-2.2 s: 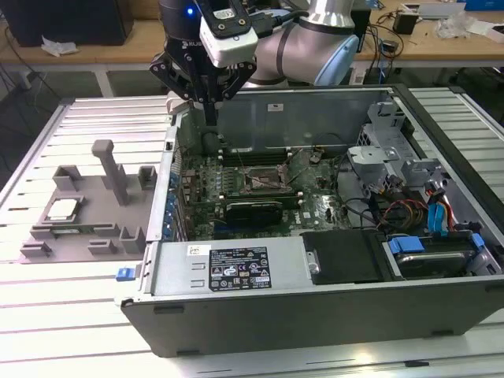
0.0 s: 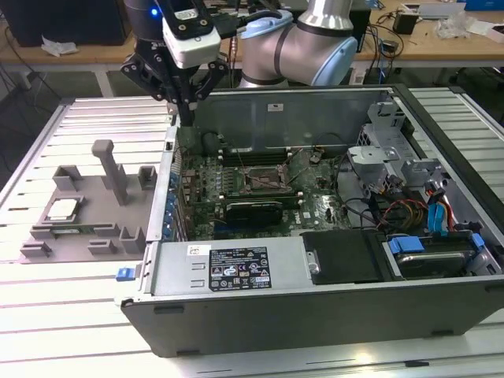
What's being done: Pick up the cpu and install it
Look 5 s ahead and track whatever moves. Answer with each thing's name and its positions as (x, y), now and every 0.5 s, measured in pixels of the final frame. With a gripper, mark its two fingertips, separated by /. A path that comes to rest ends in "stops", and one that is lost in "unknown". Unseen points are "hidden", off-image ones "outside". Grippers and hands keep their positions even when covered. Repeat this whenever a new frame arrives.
gripper: (190, 130)/(189, 130) (181, 130)/(181, 130) (176, 130)/(175, 130) (170, 130)/(170, 130) (161, 131)/(161, 131) (152, 131)/(152, 131) (141, 132)/(140, 132) (131, 132)/(130, 132) (120, 132)/(119, 132) (110, 136)/(109, 136) (105, 142)/(104, 142)

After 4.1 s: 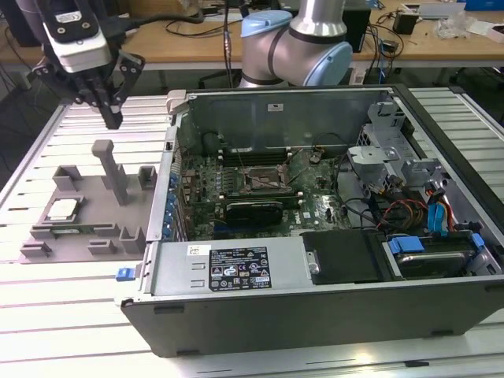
gripper: (118, 133)/(117, 133) (109, 137)/(108, 137) (104, 142)/(103, 142) (96, 148)/(95, 148) (89, 151)/(89, 151) (83, 154)/(83, 154) (75, 157)/(75, 157) (71, 162)/(71, 162) stops

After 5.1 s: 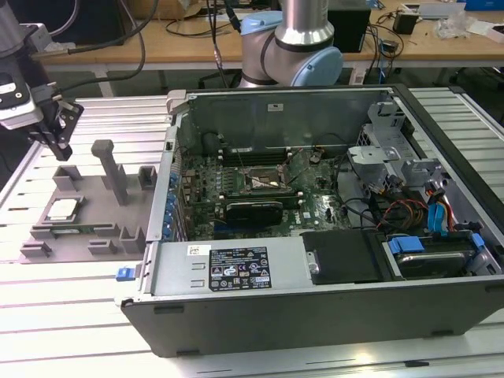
gripper: (67, 162)/(67, 162) (68, 163)/(67, 163) (68, 163)/(67, 163) (68, 163)/(67, 163) (65, 163)/(64, 163) (60, 167)/(60, 167) (57, 171)/(57, 171) (54, 177)/(54, 177) (54, 182)/(54, 182) (54, 187)/(54, 187) (56, 195)/(55, 195)

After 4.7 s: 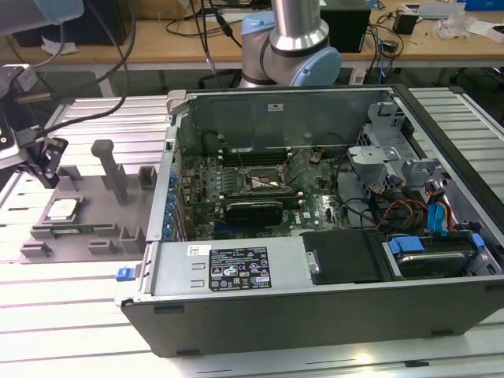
gripper: (55, 189)/(54, 189) (56, 197)/(56, 197) (57, 203)/(56, 203) (58, 208)/(57, 208) (59, 210)/(58, 210) (59, 210)/(58, 210) (66, 210)/(52, 210) (70, 209)/(47, 209) (75, 209)/(41, 209) (77, 211)/(44, 212) (79, 211)/(46, 212)

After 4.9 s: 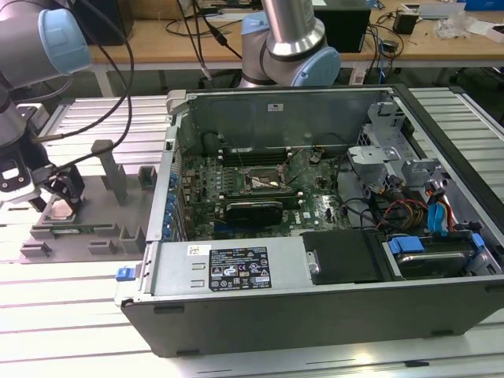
silver square CPU: (61, 209) (61, 209) (61, 209) (61, 209) (61, 209) (61, 209) (61, 209) (61, 209) (58, 205) (56, 202) (52, 197)

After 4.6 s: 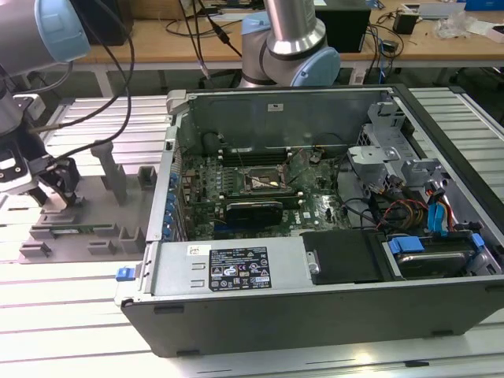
silver square CPU: (55, 202) (52, 196) (48, 191) (45, 186) (41, 180) (35, 172) (30, 164) (24, 154) (19, 144) (13, 135) (8, 125)
gripper: (73, 206)/(48, 207) (71, 204)/(47, 205) (68, 199)/(43, 200) (64, 193)/(39, 194) (60, 185)/(34, 186) (56, 179)/(29, 179) (51, 169)/(23, 170) (46, 161)/(18, 162) (41, 152)/(12, 152) (36, 143)/(7, 144) (31, 133)/(1, 134)

